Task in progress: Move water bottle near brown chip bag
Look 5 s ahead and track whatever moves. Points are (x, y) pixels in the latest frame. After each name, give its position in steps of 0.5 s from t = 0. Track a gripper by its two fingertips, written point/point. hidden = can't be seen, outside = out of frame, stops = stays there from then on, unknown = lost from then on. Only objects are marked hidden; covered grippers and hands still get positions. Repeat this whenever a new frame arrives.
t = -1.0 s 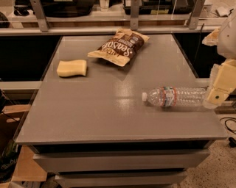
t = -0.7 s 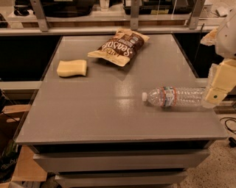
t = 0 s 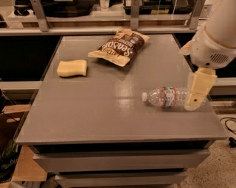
clear plastic water bottle: (176, 97) (176, 97) (176, 97) (177, 94) (180, 86) (179, 74) (178, 62) (174, 50) (165, 39) (160, 41) (157, 44)
robot gripper with yellow fingers: (190, 108)/(181, 52) (181, 110)/(171, 65) (171, 108)/(165, 85) (171, 102)/(166, 83) (173, 93)/(170, 75) (172, 81)/(169, 63) (171, 69)/(168, 52) (167, 58)/(165, 41) (159, 46)/(157, 31) (154, 48)/(155, 32) (152, 50)/(153, 35)

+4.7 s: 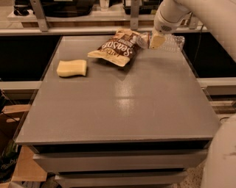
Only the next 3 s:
clear plastic water bottle: (159, 42) (157, 45) (155, 47) (157, 49) (159, 50) (160, 51) (160, 53)
robot gripper with yellow fingers: (153, 48)/(154, 33) (151, 51)/(152, 36) (149, 54)/(151, 39) (149, 58)/(150, 39) (149, 61)/(150, 40) (150, 63)/(150, 37) (153, 61)/(153, 28)

